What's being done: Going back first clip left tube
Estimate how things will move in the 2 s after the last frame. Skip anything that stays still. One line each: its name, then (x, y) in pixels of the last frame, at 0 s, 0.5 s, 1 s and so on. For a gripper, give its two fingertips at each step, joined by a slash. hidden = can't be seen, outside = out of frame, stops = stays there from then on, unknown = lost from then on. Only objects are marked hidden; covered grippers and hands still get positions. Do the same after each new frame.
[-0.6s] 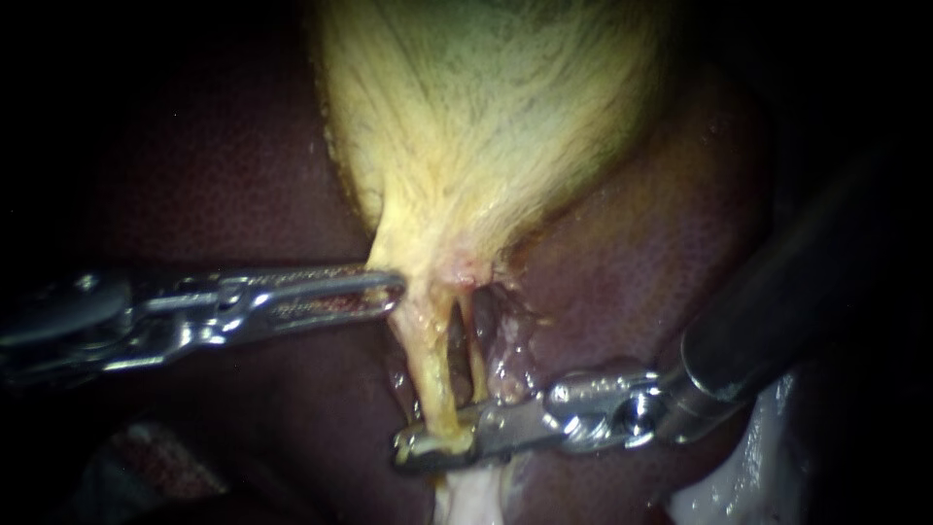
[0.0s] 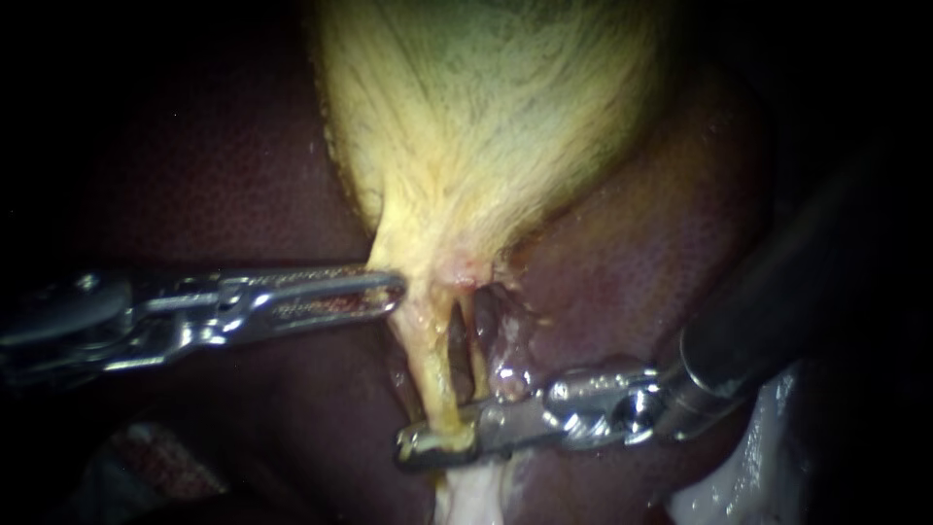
small translucent surgical clip: (437, 439) (442, 396) (440, 402) stops
left gripper: (404, 281)/(398, 300) (404, 281)/(398, 300) (402, 278)/(397, 297) (409, 270)/(404, 289) (421, 267)/(415, 286)
right gripper: (399, 436)/(398, 461) (466, 337)/(437, 423) (510, 305)/(506, 396) (562, 286)/(565, 383) (567, 283)/(571, 382)

